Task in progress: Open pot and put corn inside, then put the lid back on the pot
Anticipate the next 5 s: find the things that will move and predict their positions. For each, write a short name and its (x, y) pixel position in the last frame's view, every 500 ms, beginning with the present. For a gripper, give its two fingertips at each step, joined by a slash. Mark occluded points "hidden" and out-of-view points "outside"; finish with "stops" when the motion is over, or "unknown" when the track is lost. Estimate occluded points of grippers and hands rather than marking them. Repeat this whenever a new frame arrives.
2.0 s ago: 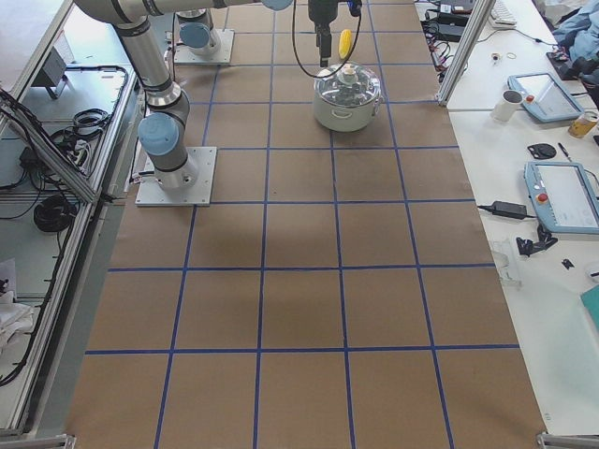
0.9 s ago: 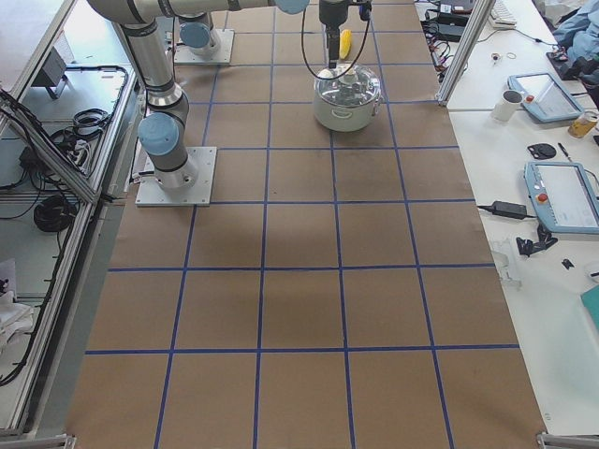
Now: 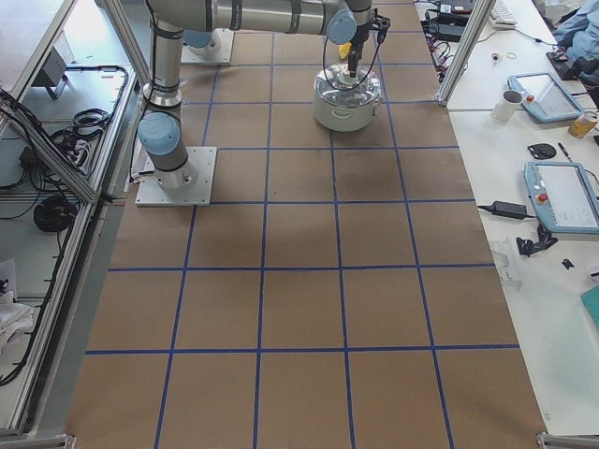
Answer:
glass pot lid: (347, 84) (347, 84) (347, 83) (345, 79) (344, 75) (342, 81) (339, 104) (337, 119) stops
robot's left gripper: outside outside (334, 13)/(353, 18) (332, 23)/(350, 29) (336, 27)/(355, 30) (337, 32)/(355, 35) (336, 36)/(354, 39) (335, 39)/(353, 42) (335, 40)/(352, 43) (339, 42)/(347, 43) (343, 23)/(351, 23)
robot's right gripper: (358, 58)/(353, 75) (360, 66)/(353, 82) (357, 68)/(349, 83) (354, 73)/(350, 81) (352, 65)/(349, 73) (347, 62)/(347, 72) (343, 78)/(346, 89) (342, 105)/(347, 117) stops

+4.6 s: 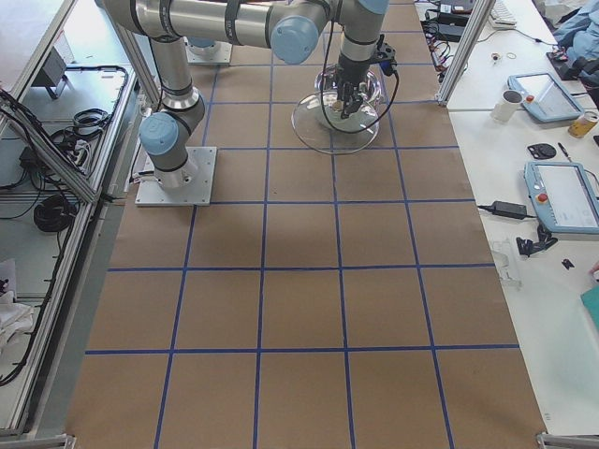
glass pot lid: (335, 123) (335, 123) (335, 123) (335, 123) (335, 123) (335, 123) (336, 117) (338, 107) (341, 95) (346, 80) (351, 69)
robot's left gripper: (341, 38)/(348, 39) (344, 14)/(352, 14) (347, 12)/(354, 12) (348, 30)/(356, 30) (348, 61)/(356, 60) (344, 78)/(352, 78) (343, 83)/(354, 82) (340, 77)/(363, 75) (343, 64)/(362, 65) (350, 42)/(361, 48) (349, 3)/(355, 14)
robot's right gripper: (340, 105)/(345, 118) (340, 105)/(345, 117) (340, 105)/(345, 117) (340, 105)/(345, 117) (340, 105)/(345, 117) (340, 105)/(345, 117) (340, 104)/(345, 117) (340, 97)/(345, 109) (346, 80)/(349, 92) (352, 68)/(353, 79) (356, 60)/(356, 70)

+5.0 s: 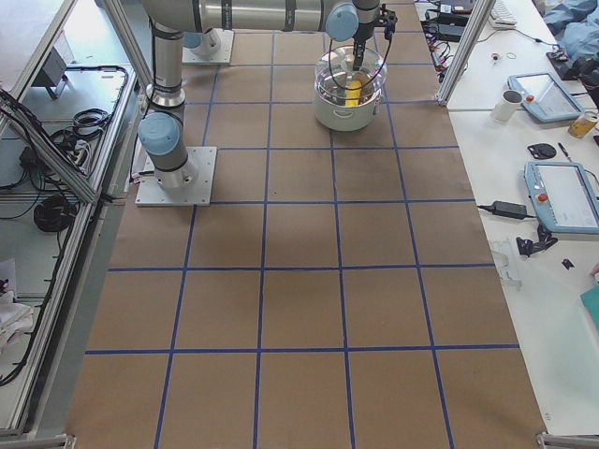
glass pot lid: (351, 68) (351, 73) (350, 78) (349, 79) (348, 81) stops
robot's left gripper: (349, 2)/(355, 13) outside outside outside stops
robot's right gripper: (356, 59)/(356, 70) (359, 60)/(358, 70) (357, 68)/(355, 78) (355, 69)/(353, 79) (354, 70)/(352, 79) (355, 66)/(351, 80) (355, 59)/(353, 75) (340, 48)/(343, 66) (323, 46)/(328, 63) stops

